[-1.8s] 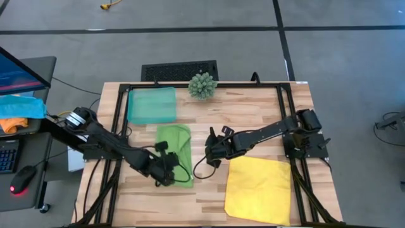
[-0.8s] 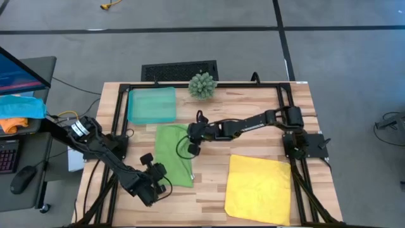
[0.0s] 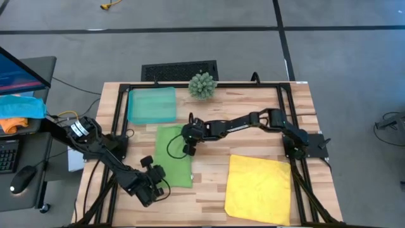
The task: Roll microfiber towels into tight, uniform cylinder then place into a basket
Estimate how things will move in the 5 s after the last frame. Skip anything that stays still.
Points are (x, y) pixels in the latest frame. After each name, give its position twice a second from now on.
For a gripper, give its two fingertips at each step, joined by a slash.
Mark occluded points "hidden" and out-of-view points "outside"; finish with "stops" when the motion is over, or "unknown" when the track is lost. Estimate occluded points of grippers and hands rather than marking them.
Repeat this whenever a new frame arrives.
robot's left gripper: (163, 174)/(163, 174) (163, 174)/(163, 174) (161, 161)/(161, 161) (157, 144)/(157, 144) (164, 140)/(164, 140) (163, 136)/(163, 136) (161, 133)/(161, 133) (156, 132)/(156, 132) (153, 131)/(153, 131) (162, 133)/(162, 133) (158, 134)/(158, 134)
robot's right gripper: (185, 138)/(186, 134) (189, 130)/(191, 126) (189, 130)/(190, 125) (210, 134)/(210, 131) (214, 134)/(215, 132) stops

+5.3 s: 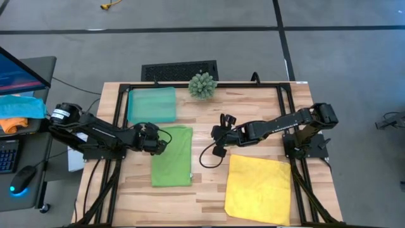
robot's left gripper: (158, 135)/(158, 135) (153, 135)/(153, 135) (155, 134)/(155, 134) (168, 156)/(168, 156) (167, 167)/(167, 167) (167, 169)/(167, 177) (166, 179)/(165, 186) (161, 187)/(160, 192) (161, 187)/(160, 191) (156, 183)/(156, 192) (154, 177)/(154, 186)
robot's right gripper: (213, 134)/(214, 132) (213, 134)/(214, 132) (213, 139)/(213, 136) (206, 158)/(206, 155) (205, 167)/(205, 164) (201, 176)/(198, 165) (194, 181)/(190, 170) (187, 184)/(184, 174) stops

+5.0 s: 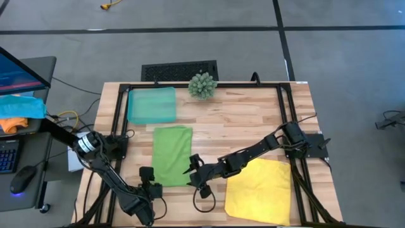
green microfiber towel: (171, 156) (171, 156) (172, 156) (172, 156) (174, 155) (182, 155) (187, 166) (190, 161) (191, 158) (193, 155) (193, 154)
robot's left gripper: (154, 177)/(154, 186) (156, 176)/(156, 185) (159, 181)/(159, 181) (158, 181)/(159, 182) (160, 179)/(160, 180) (158, 177)/(158, 178) (160, 177)/(160, 178) (166, 156)/(167, 157) (170, 147)/(170, 148) (171, 145)/(171, 146) (173, 144)/(173, 145)
robot's right gripper: (186, 185)/(183, 174) (188, 187)/(184, 176) (187, 187)/(184, 177) (189, 181)/(187, 171) (189, 176)/(189, 175) (192, 180)/(192, 180) (194, 189)/(194, 188) (198, 173)/(198, 172) (202, 163)/(203, 162) (204, 157)/(204, 157) (206, 154)/(206, 153)

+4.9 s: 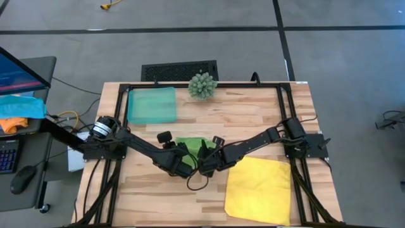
robot's left gripper: (173, 144)/(173, 145) (171, 143)/(172, 149) (171, 153)/(173, 160) (172, 157)/(173, 164) (175, 160)/(176, 167) (171, 162)/(171, 169) (170, 160)/(170, 166) (178, 156)/(179, 163) (183, 150)/(184, 156) (182, 144)/(183, 149) (179, 147)/(181, 153)
robot's right gripper: (205, 154)/(206, 153) (205, 154)/(206, 153) (204, 152)/(206, 147) (206, 146)/(208, 140) (211, 141)/(213, 137) (224, 148)/(226, 144) (241, 146)/(243, 142) (244, 145)/(245, 142) (217, 149)/(218, 146) (208, 151)/(209, 149) (209, 149)/(210, 146)

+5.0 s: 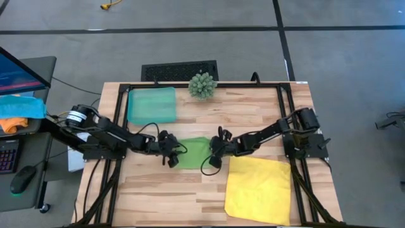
robot's left gripper: (179, 147)/(181, 153) (180, 150)/(182, 156) (179, 163)/(179, 171) (174, 165)/(174, 173) (181, 158)/(183, 165) (182, 158)/(183, 165) (181, 160)/(183, 167) (184, 163)/(185, 170) (180, 174)/(179, 181) (181, 174)/(181, 180) (179, 171)/(178, 178)
robot's right gripper: (209, 149)/(210, 146) (214, 150)/(215, 147) (215, 167)/(215, 164) (212, 177)/(211, 174) (212, 171)/(212, 167) (213, 171)/(213, 167) (213, 170)/(213, 167) (213, 170)/(213, 167) (214, 175)/(214, 172) (217, 176)/(217, 170) (216, 174)/(214, 165)

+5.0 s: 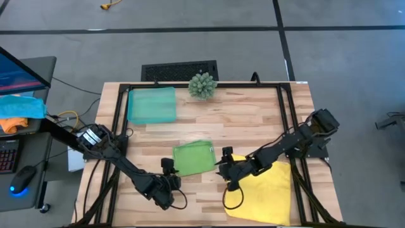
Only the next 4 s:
robot's left gripper: (179, 171)/(178, 178) (177, 169)/(177, 176) (177, 169)/(177, 175) (177, 168)/(178, 173) (176, 172)/(176, 173) (175, 175)/(175, 176) (177, 166)/(177, 166) (179, 161)/(179, 161) (179, 161)/(179, 161)
robot's right gripper: (216, 174)/(214, 165) (211, 171)/(210, 163) (211, 171)/(209, 163) (209, 169)/(208, 162) (210, 175)/(209, 173) (207, 186)/(207, 185) (207, 184)/(207, 183) (207, 182)/(207, 180) (208, 181)/(209, 176)

